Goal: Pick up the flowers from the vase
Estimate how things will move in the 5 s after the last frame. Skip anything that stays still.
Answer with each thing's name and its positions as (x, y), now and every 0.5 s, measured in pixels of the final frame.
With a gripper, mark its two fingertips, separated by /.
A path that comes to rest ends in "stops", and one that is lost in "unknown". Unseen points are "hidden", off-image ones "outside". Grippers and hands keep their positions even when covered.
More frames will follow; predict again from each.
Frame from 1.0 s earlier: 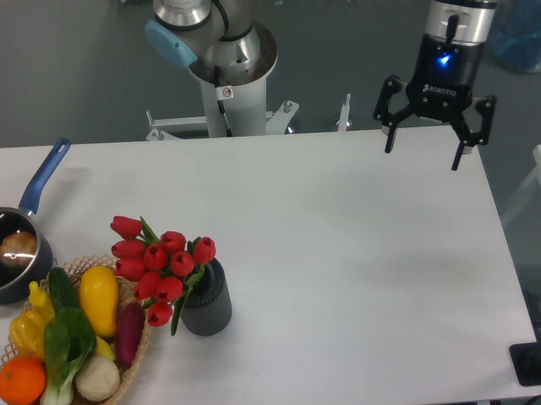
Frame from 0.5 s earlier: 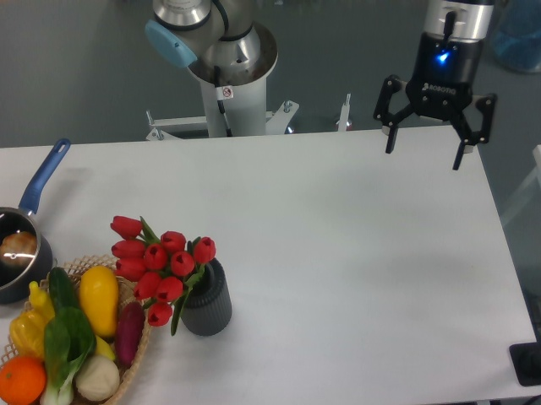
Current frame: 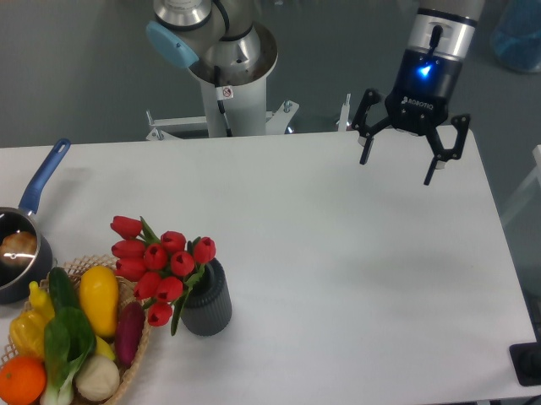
gripper: (423, 183)/(365, 164) (400, 198)/(345, 176) (344, 232)/(296, 202) (291, 248)/(249, 213) (261, 259)/(223, 221) (238, 267)/(203, 227) (223, 272)/(189, 231) (220, 280)/(186, 238) (211, 284)/(178, 242) (206, 285)/(175, 243) (197, 281)/(176, 254)

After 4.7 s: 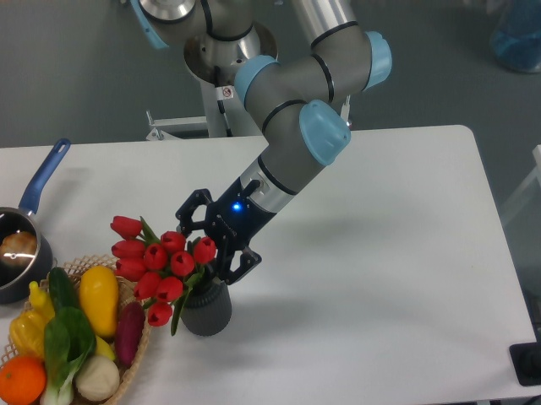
red tulip bouquet: (167, 269) (165, 268) (164, 267) (165, 263) (167, 251) (170, 232) (173, 212) (188, 195) (212, 178) (244, 163) (336, 167)
gripper: (203, 284)/(175, 247) (195, 280)/(177, 256) (193, 278)/(179, 259) (193, 276)/(179, 258) (195, 266)/(179, 247) (196, 251)/(179, 232) (197, 234)/(179, 214) (203, 219)/(184, 200) (223, 198)/(203, 179) (254, 187)/(233, 168) (341, 186)/(319, 170)

